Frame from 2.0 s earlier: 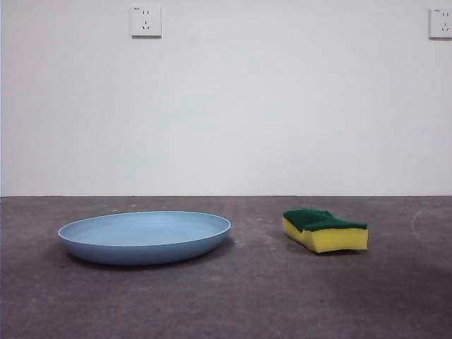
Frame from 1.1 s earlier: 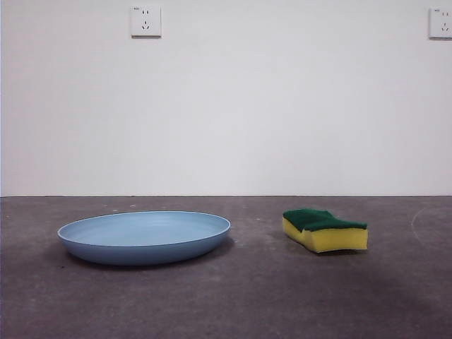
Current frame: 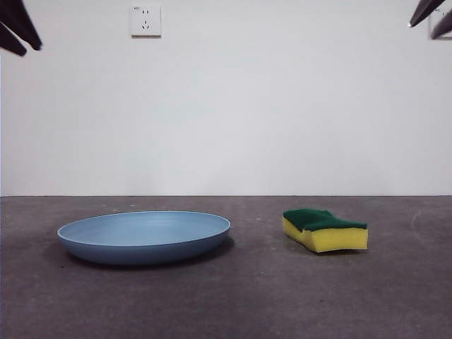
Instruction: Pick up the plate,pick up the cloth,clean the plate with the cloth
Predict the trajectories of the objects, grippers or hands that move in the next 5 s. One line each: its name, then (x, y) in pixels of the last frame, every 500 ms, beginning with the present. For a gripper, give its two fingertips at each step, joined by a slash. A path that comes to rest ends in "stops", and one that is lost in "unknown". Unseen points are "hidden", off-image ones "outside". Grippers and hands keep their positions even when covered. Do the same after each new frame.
blue plate: (144, 237) (144, 237) (144, 237) (146, 237) (146, 204) (122, 114) (108, 88) (111, 99) (137, 134) (196, 129) (222, 128)
yellow and green sponge: (325, 230) (325, 230) (325, 230) (325, 230) (325, 230) (325, 230) (326, 231) (318, 203) (275, 112) (254, 138) (241, 123)
left gripper: (24, 54)/(40, 49) (44, 146)/(98, 127) (60, 223)/(113, 208) (79, 234)/(103, 230) (81, 195)/(86, 194) (53, 101)/(58, 99) (36, 75)/(41, 73) (41, 84)/(46, 83) (70, 113)/(75, 111) (123, 104)/(128, 102) (144, 103)/(149, 101)
right gripper: (410, 26)/(432, 38) (390, 16)/(449, 51) (391, 18)/(451, 52) (392, 21)/(451, 57) (371, 43)/(430, 78) (322, 143)/(376, 154) (303, 226)/(346, 222) (306, 209)/(327, 202) (278, 112)/(293, 108) (259, 139)/(277, 132) (243, 129)/(260, 121)

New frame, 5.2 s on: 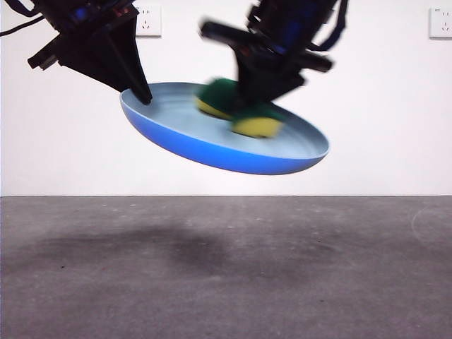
blue plate: (224, 129) (231, 114) (191, 149) (166, 189) (155, 229) (153, 236) stops
yellow and green sponge: (239, 109) (237, 104) hidden hidden hidden hidden (306, 117) (319, 201) (324, 227) (328, 232) (328, 232)
left gripper: (144, 105)/(149, 103) (147, 98)/(152, 96) (116, 125)/(121, 124) (93, 166)/(101, 166) (81, 212)/(91, 213) (72, 175)/(123, 180) (78, 34)/(131, 20) outside outside outside outside
right gripper: (239, 117)/(253, 109) (228, 108)/(245, 105) outside outside outside outside (300, 127)/(314, 119) (308, 203)/(330, 197) (295, 209)/(350, 207) (309, 129)/(339, 131) (337, 29)/(341, 29)

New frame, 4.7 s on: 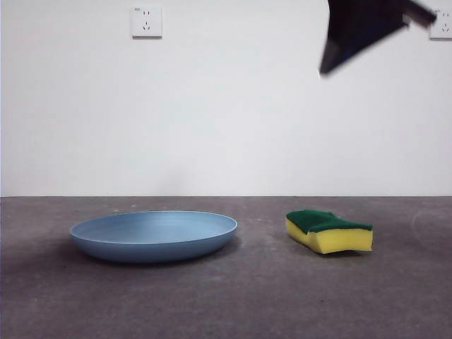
right gripper: (320, 73)/(325, 73) (347, 3)/(351, 4) (364, 41)/(368, 46) (364, 41)/(368, 46) (364, 41)/(368, 46) (364, 41)/(368, 46) (364, 41)/(368, 46) outside outside outside outside

